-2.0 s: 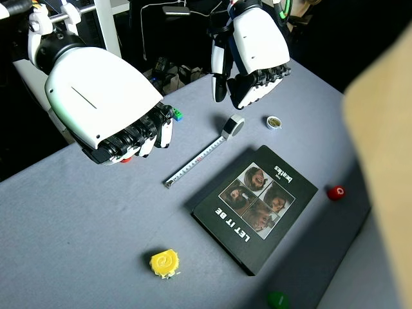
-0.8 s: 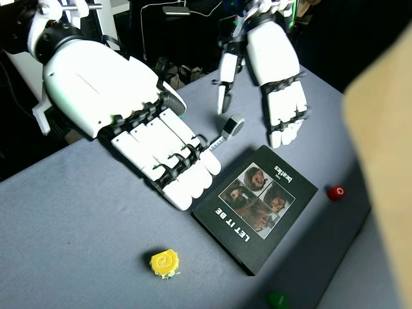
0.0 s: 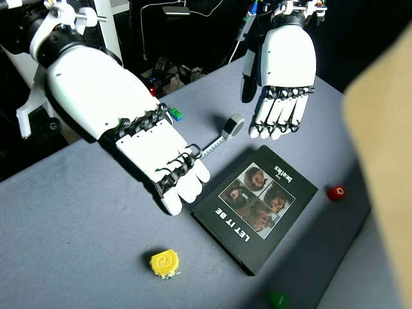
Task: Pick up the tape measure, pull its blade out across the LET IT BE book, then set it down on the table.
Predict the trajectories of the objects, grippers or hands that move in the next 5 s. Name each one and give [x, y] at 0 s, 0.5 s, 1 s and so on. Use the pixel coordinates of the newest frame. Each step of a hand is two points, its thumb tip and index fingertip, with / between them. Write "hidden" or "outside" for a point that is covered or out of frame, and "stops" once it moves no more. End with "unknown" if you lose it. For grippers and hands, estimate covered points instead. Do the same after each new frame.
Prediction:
left robot hand: [171, 124]/[207, 180] [178, 121]/[205, 185] [181, 122]/[209, 188] [192, 134]/[218, 216] [175, 128]/[215, 197] [158, 122]/[212, 178] [156, 97]/[218, 149] [153, 120]/[213, 168] [154, 129]/[214, 176] [155, 130]/[215, 174] [158, 127]/[218, 166]
right robot hand: [246, 101]/[254, 136] [232, 106]/[234, 138] [234, 108]/[241, 136] [229, 109]/[238, 136] [231, 113]/[243, 138] [233, 117]/[248, 140] [235, 117]/[250, 139] [234, 116]/[249, 138] [243, 113]/[256, 136] [239, 115]/[255, 138] [244, 117]/[264, 138]

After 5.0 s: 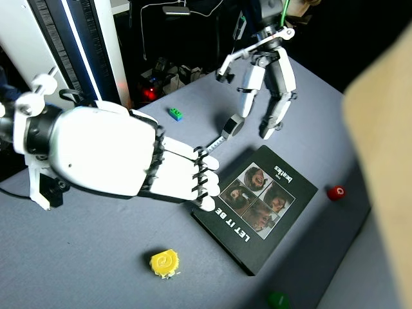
left robot hand: [158, 127]/[218, 166] [164, 114]/[224, 153] [169, 110]/[228, 148] [168, 111]/[225, 151] [171, 105]/[228, 141] [173, 98]/[233, 133] [175, 92]/[235, 126] [176, 87]/[237, 120] stops
right robot hand: [244, 117]/[264, 138] [245, 112]/[264, 132] [242, 107]/[267, 125] [232, 108]/[257, 124] [226, 110]/[251, 126] [221, 113]/[246, 128] [221, 115]/[245, 131] [222, 117]/[246, 134] [220, 118]/[243, 136] [219, 119]/[235, 133] [218, 120]/[232, 132]

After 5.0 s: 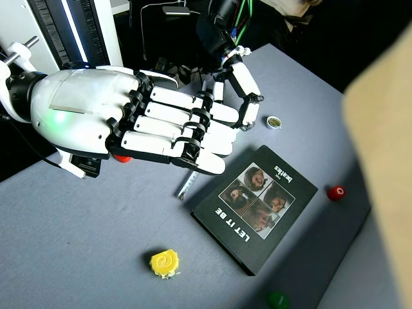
silver tape measure: [215, 145] [222, 151] [240, 154] [260, 154] [280, 153] [287, 152] [288, 152] [282, 150] [278, 148] stops
left robot hand: [177, 86]/[238, 117] [190, 106]/[241, 126] [216, 138]/[262, 152] [226, 159]/[262, 169] [236, 179]/[263, 187] [243, 197]/[269, 203] [250, 208]/[276, 211] [254, 205]/[281, 208] [246, 207]/[273, 211] [240, 208]/[267, 212] [235, 209]/[260, 214]
right robot hand: [218, 120]/[232, 132] [226, 121]/[241, 140] [249, 122]/[265, 144] [266, 123]/[284, 142] [282, 125]/[303, 140] [288, 125]/[310, 140] [289, 125]/[311, 140] [283, 122]/[305, 138] [279, 121]/[301, 136] [277, 120]/[299, 136] [276, 120]/[297, 136]

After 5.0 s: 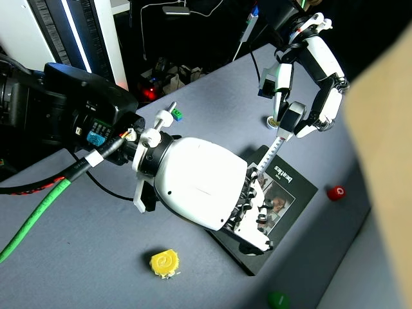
left robot hand: [235, 209]/[260, 214] [234, 208]/[258, 212] [234, 212]/[256, 218] [237, 211]/[261, 217] [241, 211]/[265, 218] [239, 212]/[263, 218] [238, 214]/[261, 219] [238, 214]/[261, 219] [245, 215]/[261, 218] [245, 216]/[256, 218] [239, 218]/[250, 221]

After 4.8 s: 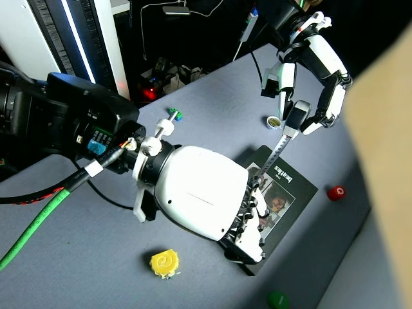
left robot hand: [242, 218]/[252, 220] [235, 220]/[246, 223] [232, 219]/[244, 222] [231, 218]/[243, 221] [231, 217]/[243, 220] [233, 214]/[252, 219] [235, 210]/[266, 218] [230, 211]/[259, 218] [229, 208]/[255, 215] stops

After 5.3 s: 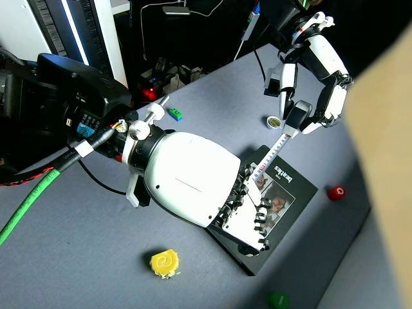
silver tape measure: [277, 148] [277, 148] [276, 148] [272, 150] [265, 155] [259, 161] [255, 165] [251, 169] stops
left robot hand: [230, 207]/[257, 214] [230, 207]/[257, 214] [236, 209]/[246, 212] [229, 212]/[239, 216] [212, 224]/[223, 229] [196, 238]/[207, 244] [184, 251]/[196, 258] [173, 261]/[184, 269] [165, 268]/[176, 277] [163, 267]/[174, 276] [165, 261]/[175, 270]

